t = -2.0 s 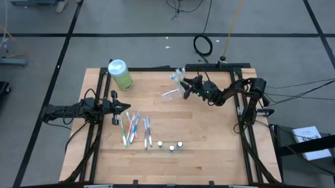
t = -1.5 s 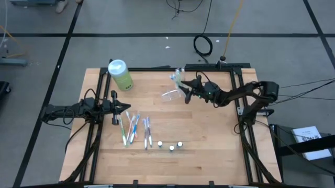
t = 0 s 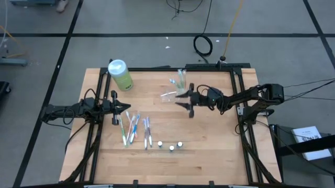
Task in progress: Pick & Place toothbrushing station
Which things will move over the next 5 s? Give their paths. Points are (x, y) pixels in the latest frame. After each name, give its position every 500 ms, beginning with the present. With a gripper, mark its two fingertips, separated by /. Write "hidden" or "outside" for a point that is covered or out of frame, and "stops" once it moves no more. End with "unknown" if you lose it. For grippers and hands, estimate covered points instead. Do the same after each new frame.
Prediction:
green toothbrush: (182, 82) (182, 82) (182, 81) (182, 81) (181, 82) (179, 93) (177, 84) (177, 81) stops
robot's right gripper: (175, 102)/(175, 96) (177, 96)/(179, 92) (181, 85)/(183, 82) (182, 84)/(185, 81) (183, 96)/(185, 93) (182, 98)/(184, 95) (181, 97)/(182, 93) (177, 107)/(177, 103) (192, 99)/(192, 95) (206, 96)/(207, 92) (210, 94)/(212, 91)

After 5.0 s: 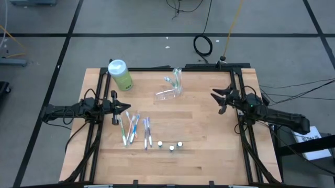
robot's left gripper: (131, 105)/(131, 106) (131, 105)/(131, 106) (131, 105)/(131, 106) (131, 105)/(131, 106) (130, 101)/(130, 102) (133, 103)/(133, 104) (149, 107)/(149, 108) (159, 100)/(159, 101) (157, 95)/(157, 95) (158, 94)/(159, 95) (143, 101)/(143, 101)
robot's right gripper: (210, 94)/(212, 91) (212, 94)/(214, 90) (212, 94)/(214, 91) (212, 94)/(214, 91) (212, 94)/(214, 91) (214, 91)/(216, 88) (215, 91)/(217, 87) (215, 90)/(217, 87) (215, 91)/(216, 87) (214, 92)/(216, 88) (205, 115)/(205, 111)

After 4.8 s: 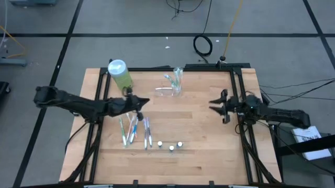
small teal toothpaste tube with white cap: (180, 145) (180, 145) (180, 145) (180, 145) (180, 145) (180, 145) (179, 140) (177, 127) (175, 114) stops
robot's left gripper: (150, 99)/(150, 100) (139, 104)/(139, 105) (134, 111)/(134, 111) (132, 115)/(132, 115) (132, 115)/(132, 116) (132, 115)/(132, 116) (132, 114)/(132, 115) (132, 109)/(132, 111) (141, 106)/(142, 114) (166, 108)/(166, 116) (175, 110)/(175, 118)
robot's right gripper: (209, 107)/(209, 103) (202, 124)/(201, 120) (200, 132)/(199, 128) (195, 140)/(194, 135) (185, 149)/(183, 140) (179, 148)/(178, 140) (178, 143)/(177, 141) (177, 125)/(177, 122) (174, 115)/(174, 112) stops

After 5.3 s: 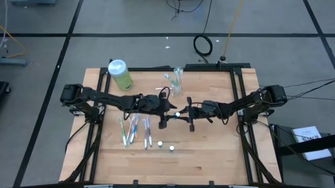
small teal toothpaste tube with white cap: (176, 115) (176, 115) (176, 115) (175, 112) (169, 94) (163, 83) (164, 83) (165, 86) (168, 88) stops
robot's left gripper: (177, 107)/(177, 115) (180, 114)/(180, 122) (180, 112)/(180, 119) (179, 110)/(179, 113) (171, 91)/(172, 94) (165, 77)/(166, 79) (164, 79)/(165, 81) (166, 82)/(168, 84) (169, 85)/(170, 87) (169, 86)/(170, 88) (168, 83)/(172, 90)
robot's right gripper: (175, 117)/(175, 114) (175, 117)/(175, 115) (175, 117)/(175, 114) (175, 117)/(175, 114) (175, 117)/(176, 108) (179, 115)/(180, 106) (182, 114)/(182, 104) stops

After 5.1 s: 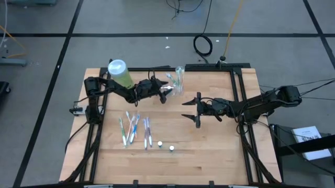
robot's left gripper: (168, 83)/(172, 90) (166, 80)/(169, 89) (156, 93)/(158, 102) (140, 96)/(143, 103) (141, 103)/(143, 111) stops
robot's right gripper: (182, 114)/(182, 104) (182, 114)/(182, 104) (182, 114)/(182, 105) (183, 122)/(183, 113) (187, 141)/(185, 131) (182, 147)/(179, 138) (175, 147)/(173, 138) (174, 151)/(171, 143) stops

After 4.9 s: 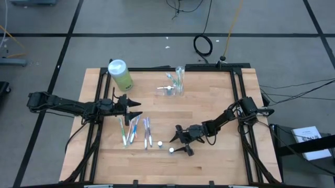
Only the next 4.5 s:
robot's right gripper: (173, 151)/(170, 142) (173, 149)/(170, 140) (175, 151)/(172, 142) (174, 152)/(173, 142) (169, 150)/(168, 139) (170, 155)/(169, 145) (169, 156)/(168, 146) (169, 155)/(168, 145) (167, 156)/(166, 147) (166, 154)/(166, 150)

